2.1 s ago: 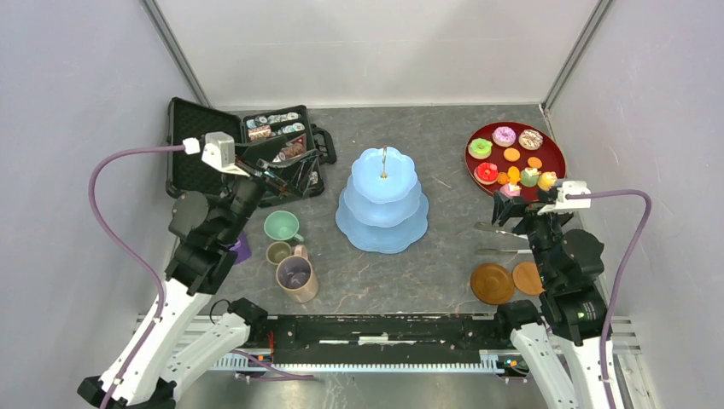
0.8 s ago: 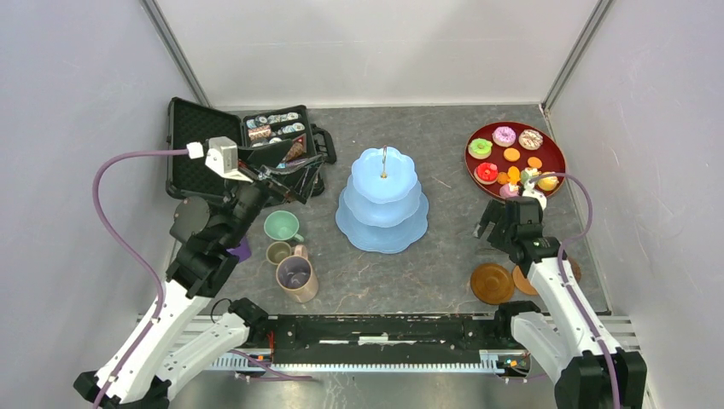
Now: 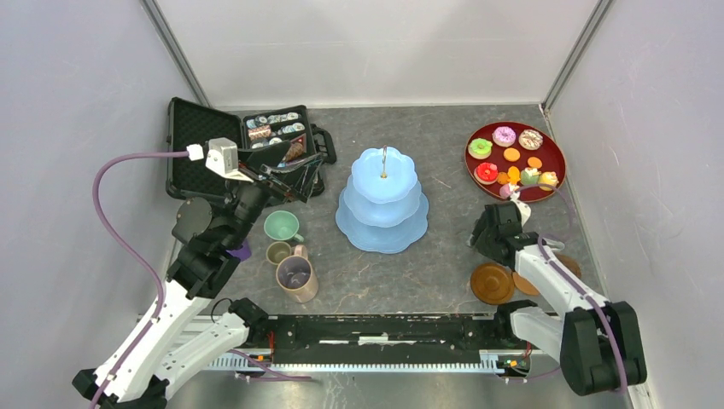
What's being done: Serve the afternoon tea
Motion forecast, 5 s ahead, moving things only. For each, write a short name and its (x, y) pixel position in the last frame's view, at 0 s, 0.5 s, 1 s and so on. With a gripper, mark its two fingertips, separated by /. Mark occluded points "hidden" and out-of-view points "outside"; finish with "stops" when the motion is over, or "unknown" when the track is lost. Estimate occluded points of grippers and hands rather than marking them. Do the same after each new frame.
metal serving tongs: (516, 241) (485, 231) (494, 231) (504, 232) (503, 230) (489, 222) (476, 214) (468, 209) stops
robot's left gripper: (291, 140)/(321, 152) (292, 141)/(322, 153) (295, 142)/(325, 154) (296, 143)/(326, 155) (301, 143)/(331, 155) (301, 143)/(331, 155) (303, 144)/(333, 156) (308, 145)/(338, 158) (315, 147)/(344, 160) stops
robot's right gripper: (471, 241)/(492, 253) (443, 220)/(467, 227) (465, 215)/(492, 218) (477, 225)/(501, 227) (473, 226)/(490, 223) (452, 209)/(464, 205) (431, 211)/(458, 202) (458, 218)/(487, 218) (456, 222)/(483, 222) (457, 203)/(486, 202) (456, 207)/(484, 208)

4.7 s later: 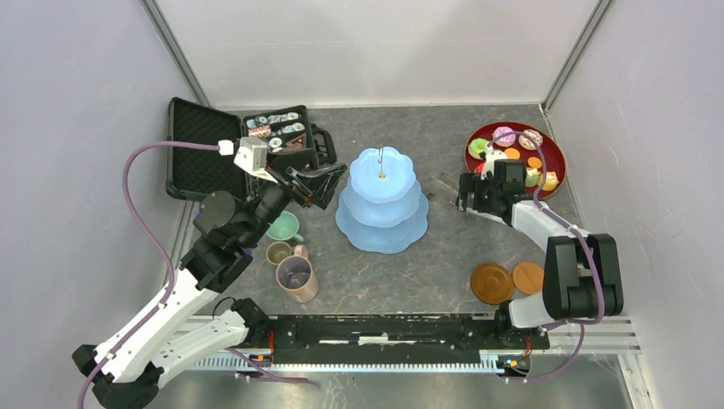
metal serving tongs: (468, 207) (466, 211) (452, 222) (451, 223) (451, 223) (450, 222) (449, 220) (448, 219) (447, 218) stops
robot's left gripper: (315, 149)/(345, 163) (316, 150)/(346, 166) (317, 151)/(346, 167) (319, 152)/(348, 169) (324, 155)/(353, 173) (332, 161)/(360, 181) (328, 159)/(356, 179) stops
robot's right gripper: (457, 201)/(486, 202) (450, 219)/(477, 219) (429, 227)/(456, 224) (443, 229)/(471, 222) (440, 228)/(467, 222) (443, 224)/(466, 228) (435, 217)/(464, 225) (434, 221)/(464, 223) (433, 222)/(462, 222) (437, 220)/(462, 221) (440, 220)/(453, 220)

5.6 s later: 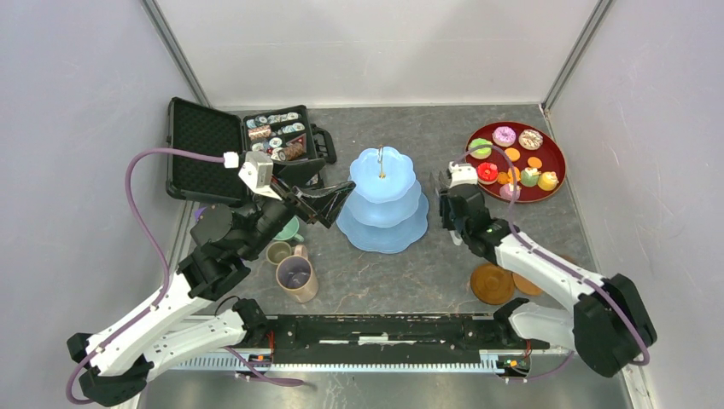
metal serving tongs: (448, 208) (476, 199) (502, 189) (505, 186) (501, 186) (499, 185) (496, 187) (496, 184) (496, 184) (503, 179) (456, 207)
red donut: (486, 173) (486, 173) (486, 173) (486, 173) (486, 173) (486, 173) (486, 171) (486, 168) (488, 167) (496, 152) (432, 177)
robot's right gripper: (442, 210)/(454, 209) (479, 190)/(492, 191) (498, 193)/(512, 195) (495, 193)/(512, 195) (494, 188)/(511, 190) (492, 190)/(510, 192) (489, 192)/(507, 194) (489, 188)/(508, 189) (491, 188)/(506, 189) (496, 182)/(513, 183) (450, 210)/(464, 205)

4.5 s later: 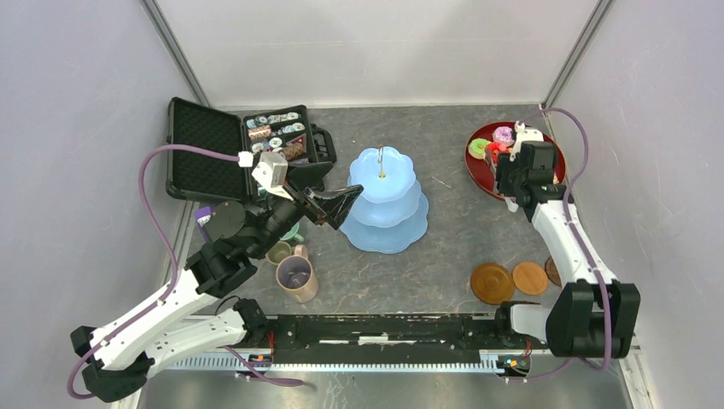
metal serving tongs: (503, 179) (456, 207) (435, 210) (424, 215) (428, 217) (451, 212) (480, 192) (492, 174) (490, 168) (487, 163) (493, 167)
red donut: (497, 151) (433, 177) hidden hidden hidden hidden hidden hidden hidden hidden hidden
robot's right gripper: (496, 182)/(512, 183) (449, 210)/(464, 205) (425, 214)/(437, 207) (414, 219)/(428, 209) (415, 220)/(431, 209) (443, 225)/(461, 217) (483, 191)/(504, 189) (486, 179)/(506, 178) (482, 175)/(502, 175) (480, 167)/(500, 168) (487, 162)/(503, 163)

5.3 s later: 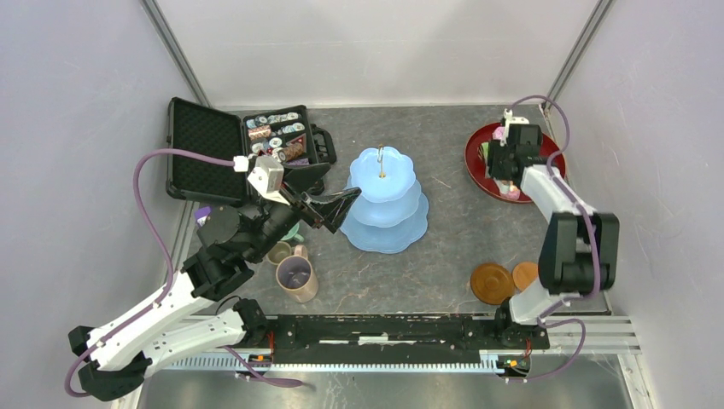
metal serving tongs: (496, 168) (479, 206) (448, 238) (404, 254) (391, 248) (381, 241) (373, 232) (371, 235) (389, 244) (410, 253) (443, 237)
green donut: (490, 151) (466, 180) (424, 214) (373, 234) hidden hidden hidden hidden hidden hidden (356, 217)
robot's right gripper: (490, 171)/(507, 172) (466, 213)/(482, 211) (439, 243)/(452, 237) (400, 259)/(411, 250) (380, 252)/(394, 245) (376, 243)/(390, 236) (367, 237)/(384, 229) (369, 242)/(386, 233) (370, 250)/(387, 240) (392, 259)/(410, 250) (437, 255)/(456, 250)

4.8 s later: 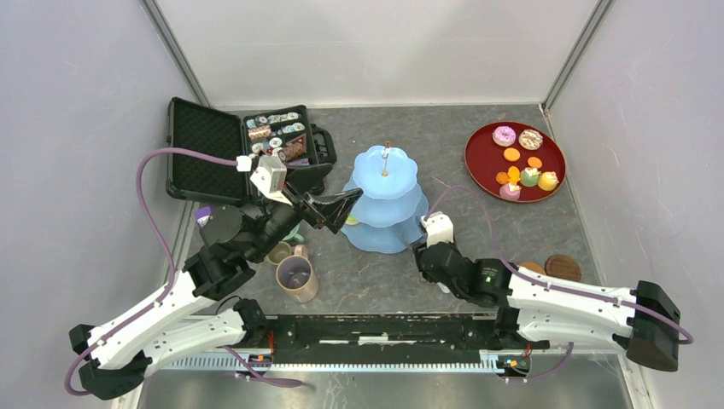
metal serving tongs: (423, 259) (471, 206) (504, 165) (515, 141) (508, 145) (507, 144) (505, 146) (498, 162) (479, 187) (449, 218) (418, 248)
pink donut: (503, 136) (503, 136) (503, 136) (503, 136) (503, 136) (503, 136) (502, 136) (494, 140) (469, 160) (431, 193) (393, 225)
robot's left gripper: (333, 165)/(362, 188) (332, 165)/(361, 188) (333, 166)/(362, 189) (335, 166)/(364, 190) (336, 167)/(365, 190) (336, 167)/(365, 190) (337, 167)/(366, 190) (337, 167)/(366, 190) (335, 166)/(363, 190) (333, 166)/(362, 190) (355, 173)/(384, 195)
robot's right gripper: (417, 261)/(436, 254) (460, 218)/(480, 218) (498, 168)/(518, 171) (509, 142)/(528, 146) (502, 149)/(521, 152) (500, 148)/(520, 151) (501, 148)/(518, 151) (503, 160)/(520, 163) (468, 213)/(485, 212) (442, 251)/(456, 246) (412, 267)/(425, 257)

